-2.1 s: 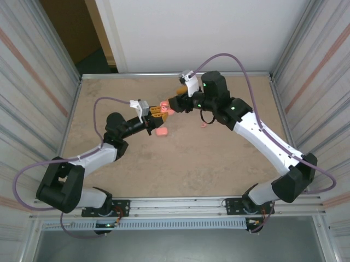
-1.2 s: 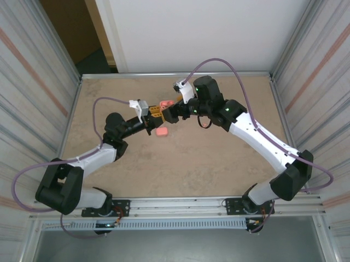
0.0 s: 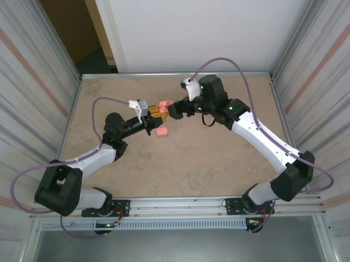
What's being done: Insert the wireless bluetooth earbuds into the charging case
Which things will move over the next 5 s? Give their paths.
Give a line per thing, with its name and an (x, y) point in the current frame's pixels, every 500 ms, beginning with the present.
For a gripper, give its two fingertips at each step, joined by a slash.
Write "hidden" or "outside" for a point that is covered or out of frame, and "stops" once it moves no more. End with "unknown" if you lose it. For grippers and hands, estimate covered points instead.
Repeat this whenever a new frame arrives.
robot's right gripper: (169, 107)/(184, 98) (197, 105)/(210, 104) (202, 123)/(214, 124) (200, 121)/(213, 121) (200, 124)/(213, 123) (202, 126)/(214, 124) (204, 127)/(213, 126) (207, 129)/(215, 128) (206, 122)/(214, 121) (203, 122)/(210, 121) (202, 122)/(208, 121)

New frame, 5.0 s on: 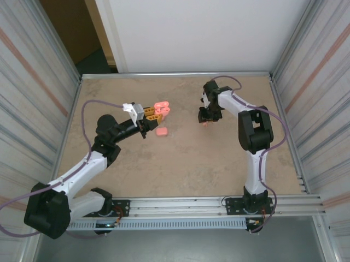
pink charging case: (162, 109) (161, 108) (161, 108) (161, 108) (163, 108) (166, 108) (172, 107) (175, 106) stops
pink earbud: (159, 110) (159, 110) (158, 110) (158, 110) (160, 110) (163, 110) (170, 108) (172, 106) stops
robot's left gripper: (160, 112)/(162, 116) (160, 112)/(162, 116) (159, 112)/(161, 115) (159, 112)/(161, 115) (159, 112)/(161, 115) (164, 113)/(165, 116) (171, 110)/(173, 113) (173, 108)/(175, 111) stops
robot's right gripper: (202, 122)/(208, 121) (201, 122)/(207, 122) (201, 124)/(206, 123) (202, 124)/(206, 124) (202, 123)/(206, 123) (203, 112)/(206, 111) (196, 100)/(200, 99) (183, 97)/(187, 95) (179, 97)/(183, 96) (178, 99)/(183, 97) (178, 100)/(182, 98)

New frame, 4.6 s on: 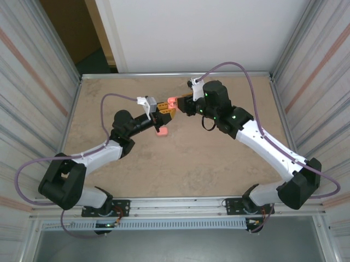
robot's right gripper: (178, 99)/(182, 97) (177, 101)/(182, 99) (176, 102)/(184, 99) (185, 92)/(198, 88) (198, 92)/(208, 93) (187, 98)/(193, 98) (180, 101)/(185, 99) (178, 99)/(183, 97) stops

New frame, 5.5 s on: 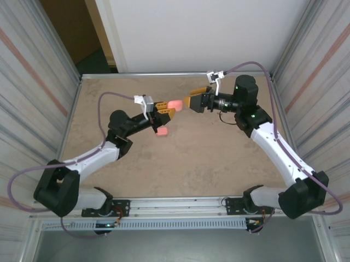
pink charging case: (175, 106) (174, 132) (166, 142) (161, 146) (163, 148) (166, 150) stops
robot's left gripper: (173, 107)/(174, 110) (170, 132)/(172, 134) (165, 145)/(167, 146) (159, 148)/(161, 148) (162, 150)/(165, 150) (160, 152)/(167, 151) (144, 136)/(156, 135) (110, 116)/(126, 113) (96, 118)/(115, 114) (97, 119)/(116, 116) (98, 121)/(117, 119)
robot's right gripper: (185, 99)/(191, 93) (199, 99)/(210, 96) (212, 98)/(227, 98) (214, 99)/(228, 101) (213, 101)/(228, 103) (214, 101)/(230, 104) (225, 98)/(241, 102) (237, 116)/(256, 122) (236, 125)/(254, 129) (237, 122)/(255, 125) (235, 121)/(252, 123)

